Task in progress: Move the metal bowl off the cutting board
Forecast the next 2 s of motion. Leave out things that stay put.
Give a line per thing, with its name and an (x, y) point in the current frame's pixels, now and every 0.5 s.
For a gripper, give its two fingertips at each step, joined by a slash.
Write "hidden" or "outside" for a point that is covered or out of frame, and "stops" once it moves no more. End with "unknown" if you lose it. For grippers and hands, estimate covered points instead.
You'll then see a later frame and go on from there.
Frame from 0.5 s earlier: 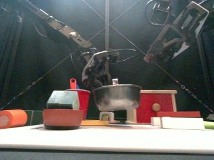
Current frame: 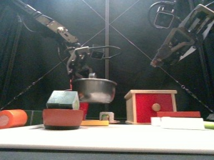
metal bowl: (95, 91) (66, 80) (56, 92) (46, 105) (37, 115)
left gripper: (80, 87)/(84, 85) (55, 77)/(59, 75) (47, 89)/(50, 88) (39, 102)/(42, 101) (32, 112)/(36, 111)
right gripper: (151, 64)/(155, 67) (152, 66)/(156, 68) (152, 67)/(156, 69) (152, 68)/(156, 70) (152, 69)/(156, 71)

